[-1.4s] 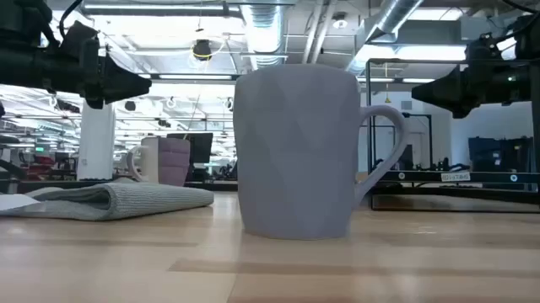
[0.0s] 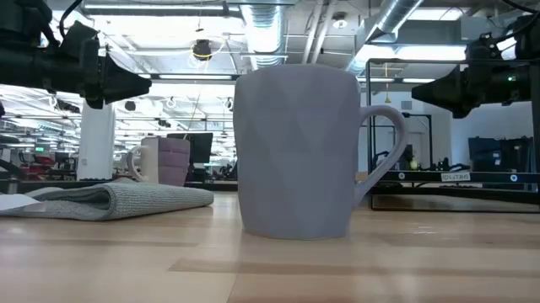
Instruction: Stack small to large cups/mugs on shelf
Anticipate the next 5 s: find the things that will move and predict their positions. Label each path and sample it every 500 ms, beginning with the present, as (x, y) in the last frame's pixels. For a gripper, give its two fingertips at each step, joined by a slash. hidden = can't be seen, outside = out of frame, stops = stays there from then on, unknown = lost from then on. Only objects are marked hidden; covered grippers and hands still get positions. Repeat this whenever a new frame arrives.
robot's right gripper: (412, 91)/(412, 96) (412, 91)/(412, 96) (412, 91)/(412, 96) (412, 91)/(412, 96) (412, 91)/(412, 96) (412, 91)/(412, 96) (412, 91)/(412, 96) (418, 51)/(418, 57) outside outside outside

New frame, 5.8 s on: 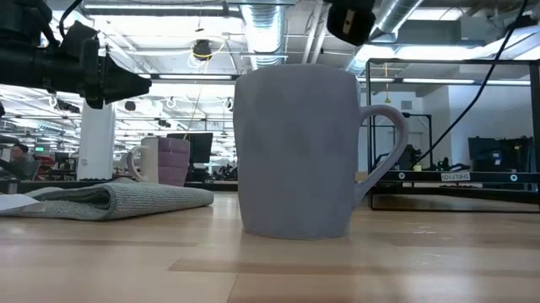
robot's right gripper: outside outside outside/(336, 24) (359, 17)/(340, 55) (327, 45)/(310, 83) (305, 5)/(294, 57) (347, 38)/(338, 83) (401, 89)/(387, 120) (386, 108)/(378, 130) (380, 104)/(374, 128) (388, 130)/(381, 150)

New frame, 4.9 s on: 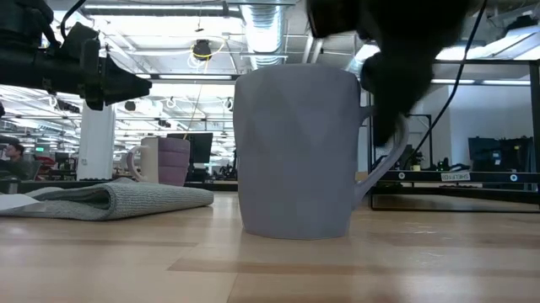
gray faceted mug: (309, 151) (309, 151) (307, 151) (283, 109) (282, 36) (331, 6) (382, 20) (421, 69) (427, 102) (414, 126) (411, 133)
robot's right gripper: (385, 128)/(378, 148) (380, 129)/(375, 145) (373, 134)/(371, 139) (340, 94)/(338, 99) (318, 24)/(318, 27) outside (427, 27)/(427, 29) (481, 79)/(478, 81) (460, 91)/(456, 94) (443, 115)/(440, 117) (442, 123)/(438, 126)

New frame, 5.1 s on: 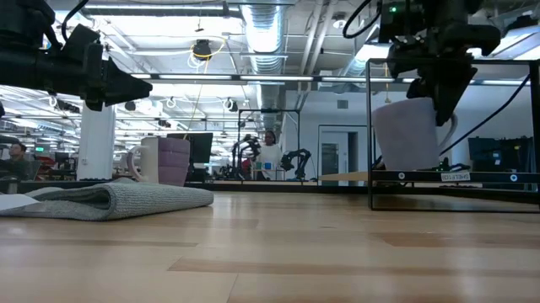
robot's left gripper: (149, 96)/(151, 91) (148, 96)/(151, 91) (148, 96)/(151, 91) (148, 96)/(151, 91) (148, 96)/(151, 91) (148, 96)/(151, 91) (149, 95)/(151, 91) (149, 95)/(151, 90) (150, 94)/(151, 92) (143, 98)/(144, 96) (155, 82)/(156, 80)
robot's right gripper: (443, 121)/(438, 126) (444, 126)/(439, 130) (445, 126)/(440, 130) (445, 126)/(440, 130) (446, 126)/(440, 130) (457, 119)/(446, 127) (401, 64)/(396, 75) (337, 21)/(335, 34) (304, 36)/(305, 50) (281, 25)/(281, 39) (277, 4)/(277, 20)

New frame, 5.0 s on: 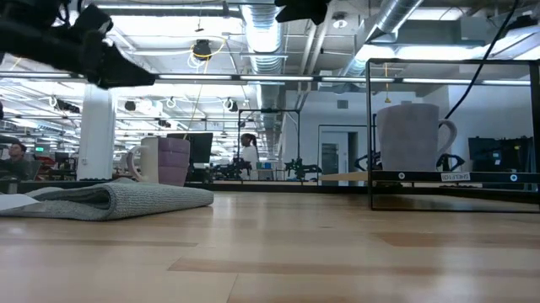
purple and white mug: (161, 166) (161, 166) (161, 166) (161, 166) (160, 166) (162, 158) (170, 139) (183, 134) (209, 146) (236, 158) (255, 167)
robot's left gripper: (154, 83)/(155, 81) (153, 77)/(151, 77) (142, 109)/(131, 113) (144, 133)/(127, 137) (146, 152)/(130, 156) (140, 157)/(139, 157) (179, 111)/(179, 111) (194, 122)/(194, 122) (244, 127)/(245, 127) (255, 144)/(255, 144) (254, 157)/(254, 157)
robot's right gripper: (277, 4)/(277, 20) (289, 17)/(288, 32) (293, 20)/(292, 36) (293, 20)/(292, 36) (295, 21)/(294, 37) (295, 22)/(295, 38) (299, 25)/(298, 41) (313, 36)/(313, 52) (345, 16)/(345, 33) outside/(368, 15) outside/(370, 16)

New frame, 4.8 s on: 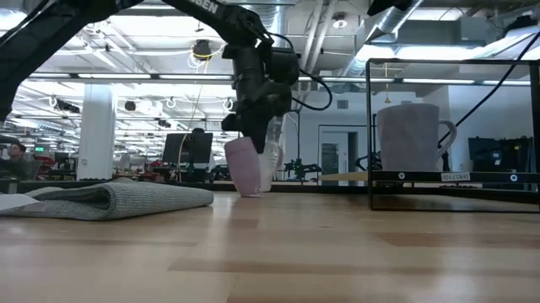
robot's left gripper: (255, 153)/(255, 153) (260, 155)/(262, 153) (264, 151)/(269, 146) (274, 127)/(281, 117) (272, 52)/(273, 39) (251, 10)/outside (199, 22)/(193, 9) (185, 56)/(180, 46) (183, 64)/(177, 55) (180, 67)/(173, 57) (177, 73)/(170, 63)
robot's right gripper: outside/(369, 15) outside/(370, 16) outside/(370, 16) outside/(372, 17) (379, 9)/(377, 28) (367, 16)/(364, 32) (322, 23)/(324, 38) (288, 97)/(293, 105) (277, 111)/(286, 120) (278, 114)/(291, 123) (277, 113)/(290, 121)

